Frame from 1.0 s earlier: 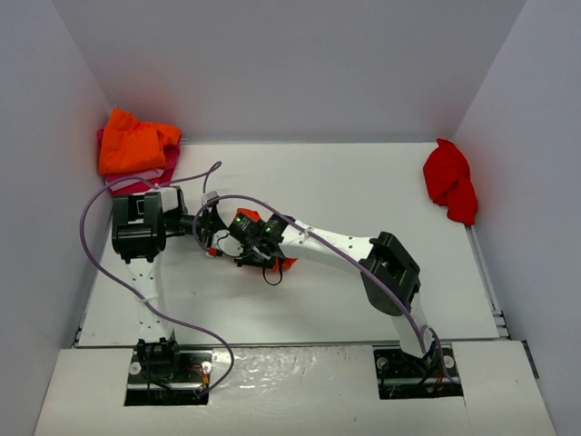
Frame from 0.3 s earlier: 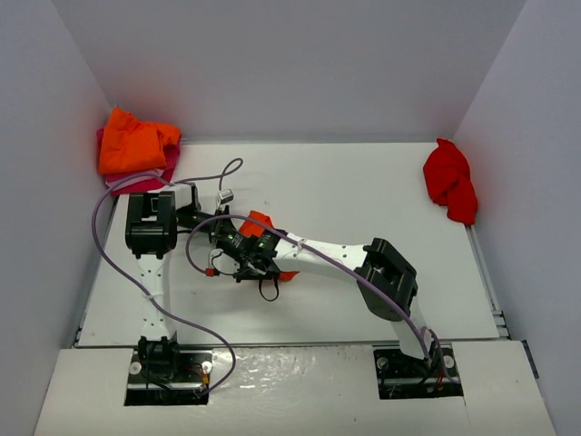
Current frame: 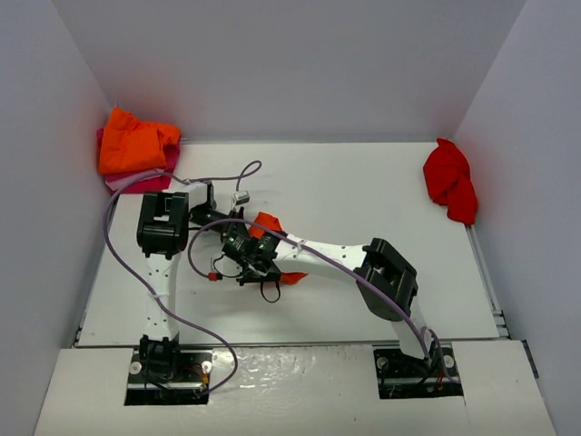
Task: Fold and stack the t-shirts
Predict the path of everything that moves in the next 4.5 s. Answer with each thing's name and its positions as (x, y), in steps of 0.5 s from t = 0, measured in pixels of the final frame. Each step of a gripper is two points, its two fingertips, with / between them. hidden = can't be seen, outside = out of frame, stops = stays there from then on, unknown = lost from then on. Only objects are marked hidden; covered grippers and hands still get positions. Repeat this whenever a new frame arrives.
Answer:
orange t-shirt: (271, 254) (283, 262) (280, 260) (239, 211) (199, 171) (169, 151) (135, 142) (124, 139) (131, 139) (137, 140)
orange t-shirt: (135, 144) (135, 144) (135, 144) (135, 144) (135, 144) (132, 144) (123, 147) (120, 148) (123, 149) (125, 150)
robot's left gripper: (253, 255)/(255, 249) (267, 267)/(268, 266) (262, 264)/(262, 263) (222, 212)/(224, 214) (188, 157)/(191, 159) (148, 131)/(151, 133) (78, 138)/(81, 139) (96, 144)/(99, 145) (86, 132)/(119, 141) (50, 95)/(92, 99)
robot's right gripper: (268, 275)/(267, 271) (278, 278)/(277, 270) (287, 245)/(288, 220) (322, 220)/(329, 197) (318, 224)/(325, 204) (317, 226)/(325, 206) (316, 231)/(323, 213) (315, 233)/(321, 215) (314, 235)/(321, 215) (319, 228)/(328, 207)

